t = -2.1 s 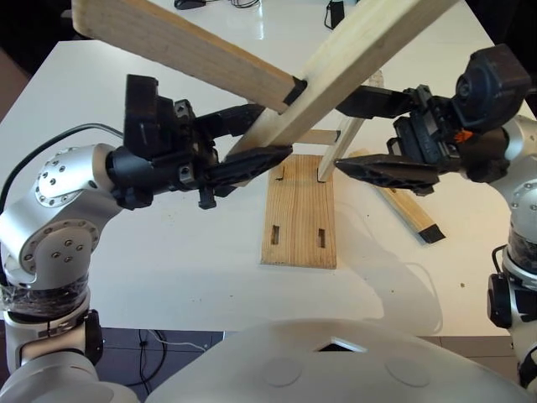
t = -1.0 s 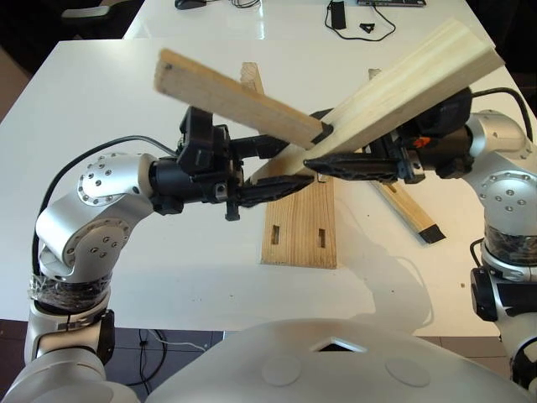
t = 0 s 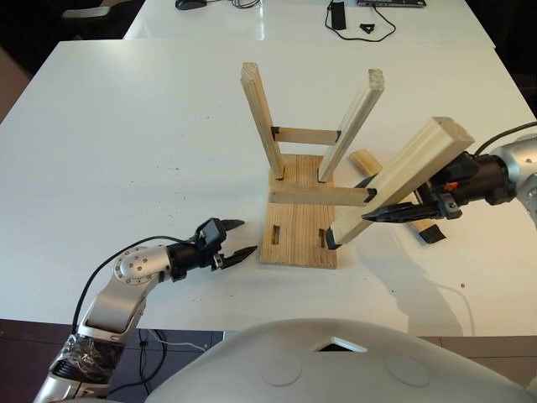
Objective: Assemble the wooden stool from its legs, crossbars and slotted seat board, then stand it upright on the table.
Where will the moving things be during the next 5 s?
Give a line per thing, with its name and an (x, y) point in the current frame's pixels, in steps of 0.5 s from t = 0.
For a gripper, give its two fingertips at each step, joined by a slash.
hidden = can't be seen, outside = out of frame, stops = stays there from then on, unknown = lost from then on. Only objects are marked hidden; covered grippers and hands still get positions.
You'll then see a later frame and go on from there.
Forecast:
wooden stool seat with two legs and crossbar: (304, 181) (308, 178) (313, 175) (305, 171) (298, 167) (293, 167) (291, 168) (301, 171) stops
wooden leg with crossbar: (388, 179) (373, 182) (376, 183) (367, 184) (358, 186) (352, 189) (349, 189) (357, 192) (361, 196) (363, 201) (365, 206)
left gripper: (245, 222)/(258, 247) (253, 222)/(266, 247) (256, 222)/(269, 247) (255, 220)/(268, 244) (255, 217)/(267, 242) (254, 217)/(266, 241) (254, 217)/(266, 241) (253, 213)/(265, 238) (251, 213)/(263, 237) stops
right gripper: (352, 189)/(362, 217) (349, 185)/(353, 211) (352, 186)/(357, 211) (343, 187)/(349, 211) (335, 188)/(341, 211) (330, 191)/(335, 214) (327, 191)/(333, 214) (334, 195)/(337, 225) (366, 156)/(379, 195) (405, 105)/(430, 154) (443, 54)/(481, 114)

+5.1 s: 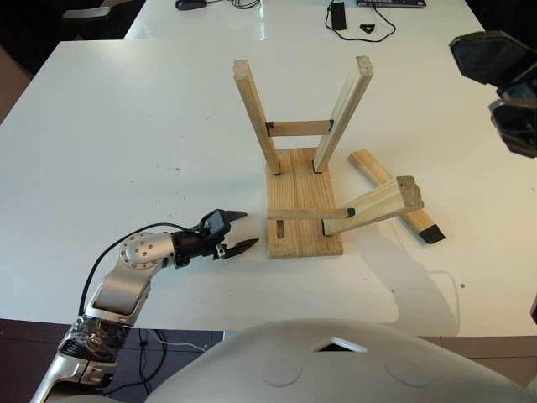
wooden stool seat with two legs and crossbar: (302, 170) (304, 170) (308, 169) (317, 168) (321, 165) stops
wooden leg with crossbar: (366, 207) (364, 207) (362, 206) (362, 205) (376, 197) (376, 197) (378, 195) (381, 194) stops
wooden leg with black tip: (397, 196) (397, 196) (397, 196) (397, 196) (397, 196) (397, 191) (400, 180) (461, 97) (441, 39) (335, 43) (298, 51)
left gripper: (248, 214)/(259, 239) (249, 216)/(260, 242) (251, 218)/(261, 244) (255, 217)/(267, 242) (264, 218)/(278, 243) (264, 218)/(278, 243) (267, 213)/(281, 238) (253, 112)/(277, 144) (285, 23)/(315, 64) (356, 4)/(379, 49) (336, 21)/(353, 63)
right gripper: (451, 44)/(491, 106) (380, 108)/(405, 171) (348, 128)/(364, 180) (451, 7)/(457, 40) (410, 182)/(406, 208) (409, 187)/(401, 209) (411, 187)/(402, 203) (462, 101)/(466, 102) (447, 47)/(456, 61) (367, 72)/(370, 120) (364, 73)/(370, 125)

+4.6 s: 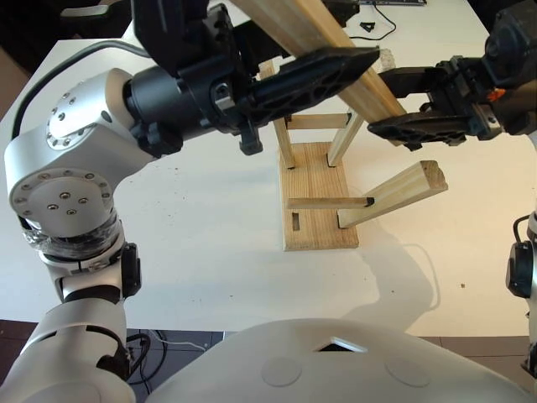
wooden stool seat with two legs and crossbar: (318, 164) (318, 164) (318, 164) (318, 164) (318, 164) (318, 164) (310, 164) (313, 162) (305, 143) (300, 130) (297, 134)
wooden leg with crossbar: (383, 194) (383, 194) (383, 194) (383, 194) (383, 194) (383, 195) (373, 193) (377, 191) (368, 159) (363, 140) (359, 141)
wooden leg with black tip: (329, 45) (287, 53) (223, 92) (236, 170) (254, 192) (259, 204) (259, 198) (268, 197) (275, 174) (278, 159) (279, 159)
left gripper: (359, 7)/(380, 50) (328, 26)/(344, 67) (264, 79)/(277, 117) (261, 158)/(268, 187) (276, 180)/(282, 208) (282, 192)/(287, 222) (281, 189)/(283, 217) (289, 188)/(291, 215) (291, 165)/(296, 189) (292, 150)/(299, 172) (291, 150)/(299, 173)
right gripper: (366, 79)/(368, 128) (364, 72)/(370, 124) (418, 48)/(418, 89) (436, 51)/(433, 87) (431, 56)/(428, 91) (427, 58)/(423, 92) (419, 69)/(414, 103) (403, 74)/(396, 109) (370, 40)/(350, 73) (323, 101)/(298, 120) (312, 126)/(289, 145)

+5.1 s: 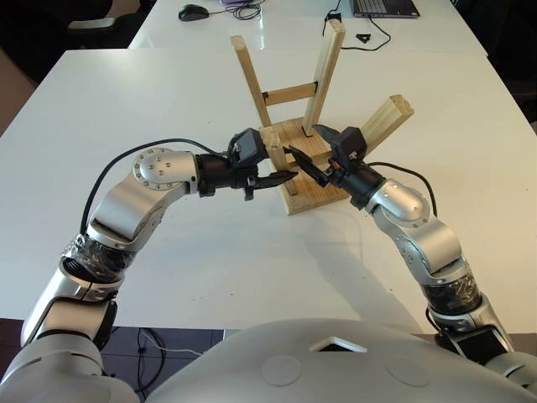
wooden stool seat with two legs and crossbar: (297, 134) (296, 133) (290, 131) (293, 128) (283, 125) (278, 137) (273, 149) (268, 160) (268, 160) (268, 160) (273, 167)
wooden leg with crossbar: (358, 141) (357, 140) (348, 142) (352, 139) (341, 134) (342, 129) (343, 123) (344, 118) stops
wooden leg with black tip: (279, 160) (278, 157) (269, 156) (274, 154) (265, 150) (289, 162) (314, 174) (335, 184) (335, 184) (335, 184) (358, 181)
left gripper: (291, 150)/(299, 173) (290, 148)/(298, 170) (283, 149)/(289, 170) (287, 146)/(294, 168) (278, 142)/(285, 165) (291, 155)/(301, 181) (304, 168)/(316, 198) (308, 187)/(321, 219) (251, 178)/(266, 204) (195, 170)/(211, 189) (210, 184)/(223, 203)
right gripper: (312, 126)/(289, 146) outside (388, 76)/(357, 89) (400, 97)/(373, 107) (374, 104)/(345, 115) (376, 105)/(348, 117) (378, 106)/(352, 120) (380, 112)/(357, 126) (371, 151)/(354, 169) (363, 191)/(352, 213) (360, 196)/(350, 220)

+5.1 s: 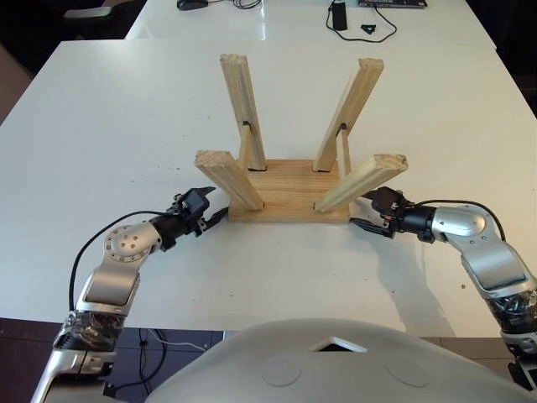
wooden stool seat with two legs and crossbar: (274, 169) (288, 177) (291, 185) (292, 196) (290, 201) (290, 201) (290, 201) (293, 198) (318, 200) (328, 153) (312, 55)
wooden leg with crossbar: (348, 118) (354, 131) (347, 153) (344, 176) (342, 178) (342, 178) (342, 178) (344, 176) (362, 187) (375, 167) (374, 101)
wooden leg with black tip: (363, 181) (382, 136) (370, 133) (361, 146) (358, 149) (358, 149) (358, 149) (360, 147) (386, 133) (403, 115) hidden
left gripper: (216, 188)/(229, 207) (216, 197)/(230, 219) (214, 193)/(228, 218) (211, 193)/(224, 220) (218, 209)/(228, 237) (227, 222)/(236, 251) (245, 220)/(255, 243) (248, 225)/(257, 238) (248, 236)/(257, 255) (240, 201)/(249, 218) (216, 99)/(229, 97)
right gripper: (360, 195)/(350, 219) (387, 197)/(382, 228) (396, 187)/(391, 221) (394, 188)/(392, 224) (388, 199)/(388, 231) (384, 214)/(379, 243) (352, 227)/(345, 252) (352, 229)/(347, 243) (382, 236)/(376, 254) (401, 201)/(398, 216) (400, 94)/(411, 78)

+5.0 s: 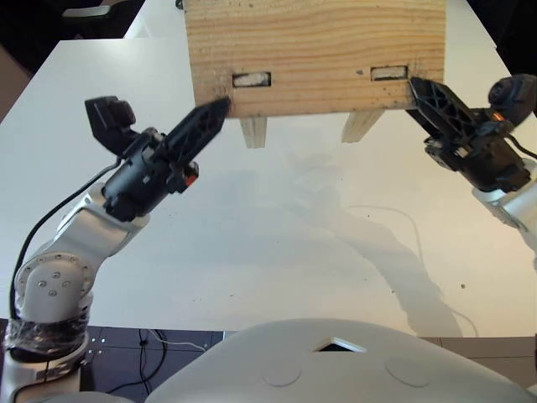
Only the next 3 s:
wooden stool seat with two legs and crossbar: (312, 55) (287, 38) stops
wooden leg with crossbar: (374, 101) (339, 84) (330, 89) (335, 90) stops
left gripper: (216, 99)/(229, 97) (213, 47)/(223, 34) (189, 55)/(211, 29) (160, 118)/(202, 121) (186, 155)/(222, 154) (196, 149)/(224, 152) (194, 148)/(223, 151)
right gripper: (400, 94)/(411, 78) (354, 42)/(357, 18) (397, 49)/(385, 13) (437, 106)/(409, 100) (412, 148)/(383, 146) (394, 142)/(368, 143) (395, 145)/(369, 145)

